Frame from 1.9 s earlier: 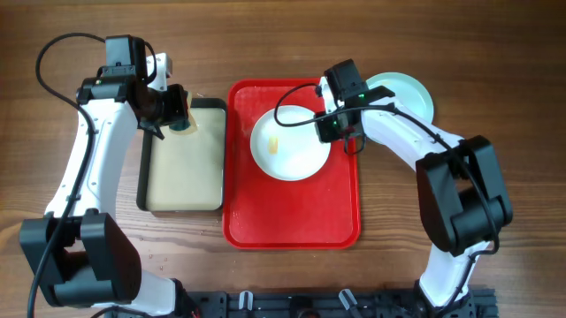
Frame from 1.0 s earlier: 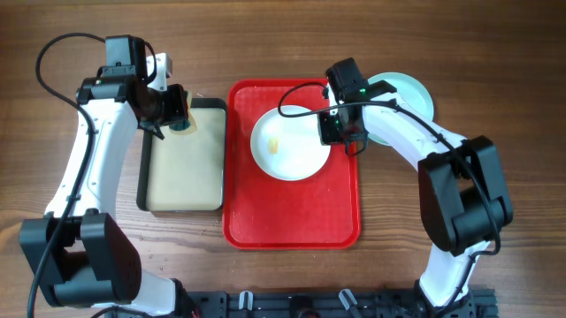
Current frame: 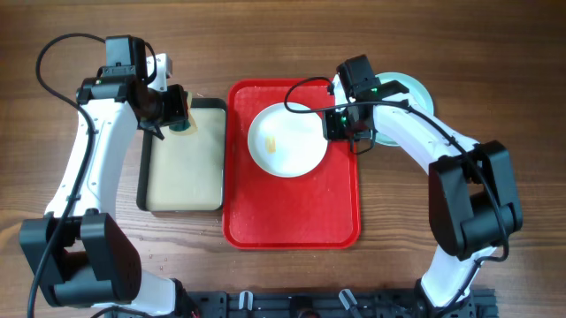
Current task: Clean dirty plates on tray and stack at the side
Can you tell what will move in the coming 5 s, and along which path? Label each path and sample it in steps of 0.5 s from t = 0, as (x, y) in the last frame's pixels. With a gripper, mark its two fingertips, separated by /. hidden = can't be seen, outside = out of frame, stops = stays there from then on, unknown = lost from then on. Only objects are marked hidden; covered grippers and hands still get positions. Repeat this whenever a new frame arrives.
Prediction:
green and yellow sponge: (182, 114) (182, 114) (187, 113) (199, 114) (233, 123) (259, 130) (260, 130) (264, 133) (276, 129) (253, 139) (205, 123)
robot's left gripper: (182, 111)/(183, 111) (182, 111)/(183, 111) (182, 111)/(183, 111) (207, 108)/(207, 108) (262, 124)/(262, 124) (262, 124)/(262, 124) (264, 123)/(264, 123) (264, 132)/(264, 132) (270, 121)/(270, 121) (281, 149)/(281, 149) (189, 119)/(189, 119)
robot's right gripper: (326, 135)/(333, 134) (326, 134)/(332, 134) (328, 138)/(328, 138) (327, 138)/(328, 138) (315, 140)/(324, 141) (321, 134)/(323, 134) (323, 137)/(323, 137) stops

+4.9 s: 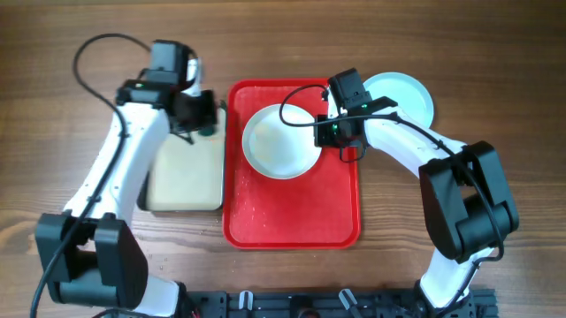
white plate: (282, 141) (282, 141) (282, 141) (282, 141) (282, 141) (282, 141) (282, 141) (282, 141) (282, 141) (282, 141) (263, 127)
green and yellow sponge: (207, 120) (195, 133) (183, 146) stops
robot's left gripper: (216, 116)/(217, 116) (171, 138)/(191, 136) (161, 137)/(201, 132) (161, 137)/(201, 132) (161, 137)/(201, 132) (161, 137)/(201, 132) (161, 137)/(201, 132) (161, 137)/(201, 132) (161, 137)/(201, 132) (160, 119)/(200, 114) (108, 49)/(162, 46)
robot's right gripper: (319, 138)/(320, 138) (317, 138)/(322, 138) (316, 138)/(323, 139) (316, 138)/(323, 139) (316, 138)/(323, 138) (316, 138)/(323, 138) (316, 138)/(323, 138) (315, 138)/(323, 138) (315, 137)/(323, 137) (316, 135)/(321, 135) (306, 107)/(307, 107)

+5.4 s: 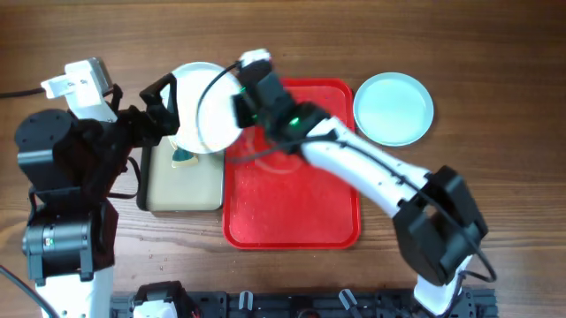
white plate: (203, 108) (175, 75) (169, 82) (205, 98) (251, 115) (270, 122) (320, 116) (388, 107) (396, 108) stops
robot's left gripper: (120, 85)/(171, 78) (119, 86)/(169, 78) (115, 82)/(166, 74) (122, 101)/(171, 90) (143, 117)/(185, 101) (154, 129)/(191, 113) stops
robot's right gripper: (240, 92)/(240, 92) (200, 52)/(201, 52) (194, 57)/(194, 57) (256, 72)/(257, 72) (364, 88)/(375, 89) (293, 103)/(310, 98) (312, 105)/(312, 105) (442, 98)/(442, 98) (420, 111)/(442, 118) (365, 108)/(400, 117) (366, 104)/(402, 113)

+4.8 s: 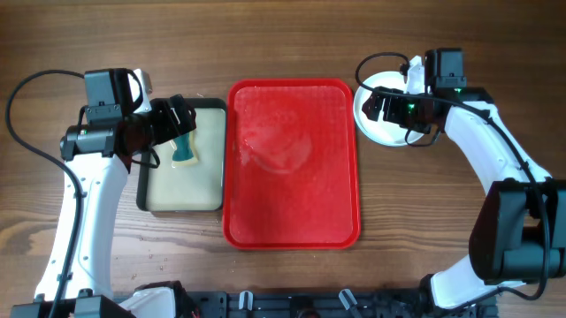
robot's left gripper: (153, 129)/(192, 113) (153, 129)/(192, 113) (153, 130)/(192, 113) (153, 130)/(192, 113) (153, 130)/(192, 113) (153, 130)/(192, 113) (150, 127)/(191, 111) (117, 168)/(169, 160) (136, 183)/(183, 180) (136, 158)/(183, 159) (149, 169)/(192, 167)
robot's right gripper: (365, 107)/(400, 117) (387, 75)/(429, 80) (426, 123)/(490, 105) (403, 165)/(463, 146) (389, 169)/(436, 158) stops

